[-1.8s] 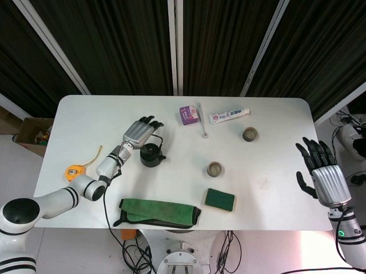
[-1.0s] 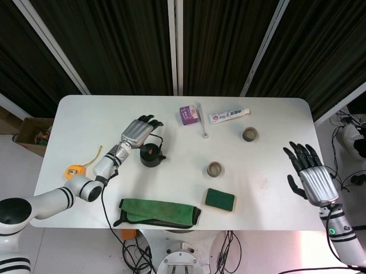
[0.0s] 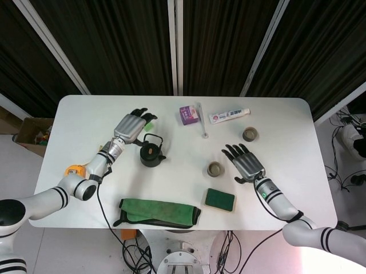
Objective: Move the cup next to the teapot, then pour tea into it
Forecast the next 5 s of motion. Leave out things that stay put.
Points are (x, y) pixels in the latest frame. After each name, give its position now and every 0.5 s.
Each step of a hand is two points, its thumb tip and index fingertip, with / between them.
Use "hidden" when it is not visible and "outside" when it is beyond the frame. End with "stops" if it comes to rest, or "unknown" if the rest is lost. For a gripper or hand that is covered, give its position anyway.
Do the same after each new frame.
small grey-brown cup: (214, 169) (214, 169) (214, 169) (214, 168) (205, 166) (195, 162) (190, 162) stops
left robot hand: (147, 143)/(157, 118) (146, 142)/(155, 117) (145, 142)/(154, 117) (144, 142)/(153, 117) (144, 141)/(152, 117) (140, 136)/(148, 112) (139, 135)/(146, 110) (140, 136)/(147, 111) (149, 145)/(158, 119) (151, 146)/(157, 124) (150, 148)/(155, 128)
right robot hand: (235, 178)/(222, 150) (221, 178)/(208, 152) (217, 177)/(207, 156) (217, 175)/(209, 158) (209, 173)/(201, 156) (198, 170)/(190, 153) (195, 169)/(182, 147) (206, 166)/(192, 140) (260, 150)/(252, 116) (278, 161)/(278, 124) (284, 162)/(287, 125)

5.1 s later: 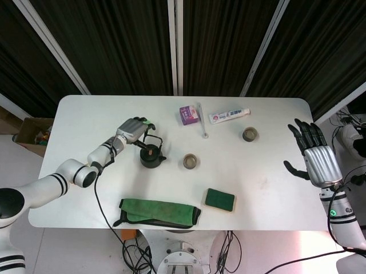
left robot hand: (149, 149)/(154, 129) (150, 157)/(153, 135) (148, 162)/(151, 141) (150, 167)/(157, 145) (153, 167)/(158, 147) (155, 167)/(157, 149) (156, 167)/(154, 150) (157, 168)/(151, 152) (158, 169)/(152, 152) stops

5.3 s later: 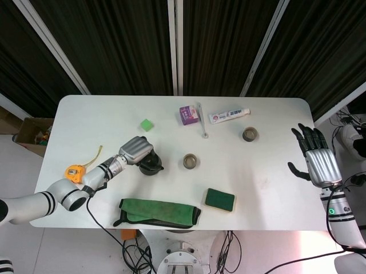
black teapot: (150, 163) (150, 162) (152, 154) (152, 151) (151, 147) (148, 144) (151, 144) (160, 147) (170, 149) (174, 149) (176, 149)
left robot hand: (158, 168)/(154, 155) (159, 167)/(154, 154) (161, 158)/(156, 146) (161, 154)/(155, 143) (160, 150)/(154, 140) (158, 148)/(153, 139) (162, 148)/(157, 140) (171, 151)/(166, 142) (181, 154)/(177, 144) (185, 154)/(182, 145) (186, 155)/(185, 146)

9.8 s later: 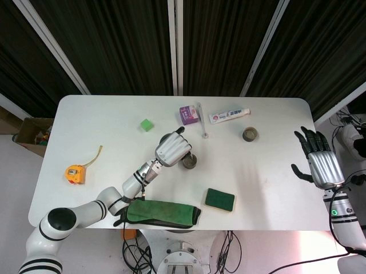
black teapot: (173, 146) (172, 146) (170, 145) (170, 145) (170, 145) (170, 146) (167, 144) (149, 145) (136, 148) (134, 154) (134, 155)
left robot hand: (181, 158)/(188, 151) (180, 157)/(186, 150) (180, 156)/(186, 150) (179, 156)/(185, 150) (180, 156)/(185, 149) (180, 153)/(182, 144) (175, 147)/(171, 136) (156, 147)/(149, 135) (142, 151)/(136, 140) (141, 155)/(136, 144) (141, 156)/(135, 146)
right robot hand: (292, 164)/(295, 131) (292, 165)/(295, 132) (292, 165)/(294, 132) (292, 165)/(294, 132) (292, 165)/(294, 132) (291, 165)/(294, 133) (290, 165)/(291, 133) (287, 166)/(287, 134) stops

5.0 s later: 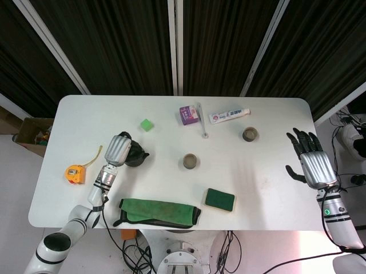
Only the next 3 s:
left robot hand: (141, 156)/(135, 146) (141, 158)/(135, 147) (142, 159)/(136, 147) (144, 160)/(138, 147) (145, 159)/(139, 146) (143, 158)/(141, 143) (126, 150)/(126, 119)
right robot hand: (287, 166)/(287, 133) (287, 166)/(288, 133) (286, 166)/(287, 133) (286, 165)/(287, 133) (287, 165)/(287, 132) (287, 164)/(287, 132) (299, 170)/(300, 138)

